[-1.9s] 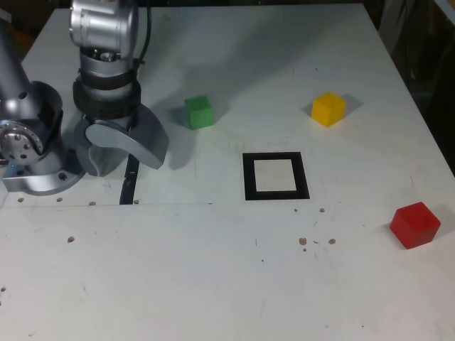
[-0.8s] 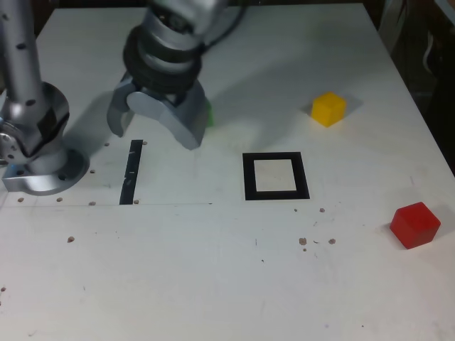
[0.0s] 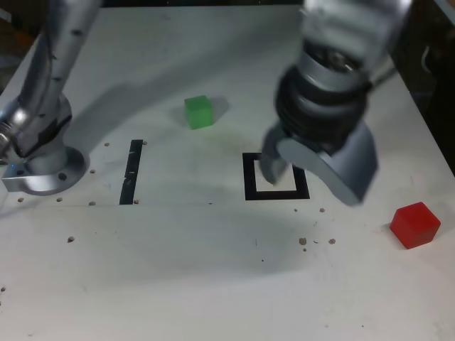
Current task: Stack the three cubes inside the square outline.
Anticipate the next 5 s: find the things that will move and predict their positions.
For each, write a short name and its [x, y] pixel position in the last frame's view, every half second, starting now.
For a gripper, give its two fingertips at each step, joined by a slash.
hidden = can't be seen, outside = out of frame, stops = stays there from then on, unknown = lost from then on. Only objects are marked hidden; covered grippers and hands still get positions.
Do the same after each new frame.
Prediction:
red cube: [415, 225] [415, 225] hidden hidden hidden [416, 226] [416, 227] [413, 216] [380, 167] [317, 131] [281, 136]
gripper: [352, 206]/[285, 172] outside/[377, 181] outside/[393, 181] [419, 255]/[376, 197] [431, 266]/[389, 211] [436, 260]/[400, 215] [425, 241]/[405, 220] [415, 236]/[402, 222] [382, 171]/[371, 162] [310, 103]/[298, 100] [273, 153]/[263, 153]

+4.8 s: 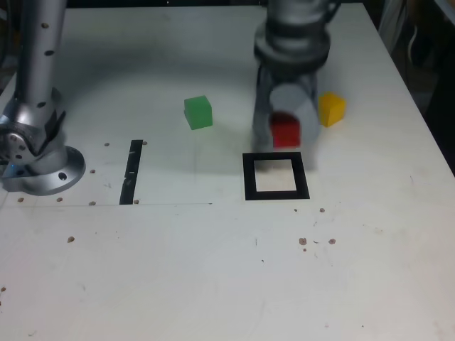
red cube: [285, 129] [275, 146] [271, 158] [272, 167] stops
yellow cube: [328, 109] [328, 109] [328, 109] [328, 109] [328, 109] [328, 109] [328, 109] [328, 109] [328, 109] [326, 107] [311, 102]
gripper: [284, 138]/[272, 138] [267, 152]/[257, 151] [271, 169]/[260, 168] [304, 178]/[256, 171] [315, 163]/[256, 152] [344, 108]/[287, 88] [343, 122]/[304, 89] [334, 131]/[307, 104] [329, 122]/[313, 106] [323, 121]/[314, 112] [313, 76]/[303, 70]

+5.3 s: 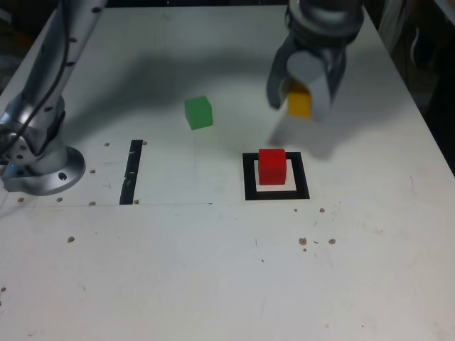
yellow cube: [301, 99] [257, 135] [266, 136] [270, 143] [274, 148] stops
gripper: [299, 105]/[291, 101] [249, 144]/[240, 143] [259, 145]/[250, 144] [264, 152]/[255, 151] [280, 162]/[258, 159] [316, 166]/[256, 156] [273, 124]/[213, 115] [221, 120]/[169, 122] [217, 119]/[170, 121] [206, 123]/[177, 123] [212, 128]/[188, 128]

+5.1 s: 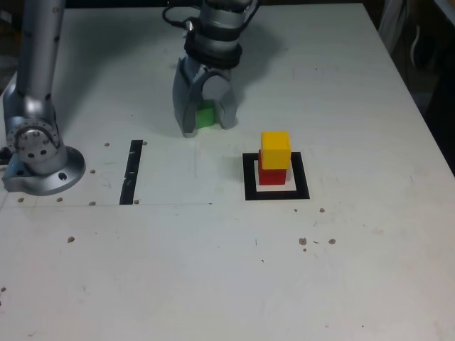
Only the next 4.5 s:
green cube: [202, 112] [209, 99] [237, 78] [279, 111] [278, 123] [278, 128] stops
gripper: [211, 129]/[191, 128] [206, 107]/[193, 107] [245, 85]/[230, 84] [274, 129]/[260, 128] [278, 144]/[262, 142] [290, 149]/[261, 144] [317, 156]/[258, 144] [307, 111]/[237, 103] [242, 102]/[172, 101] [196, 156]/[132, 154]

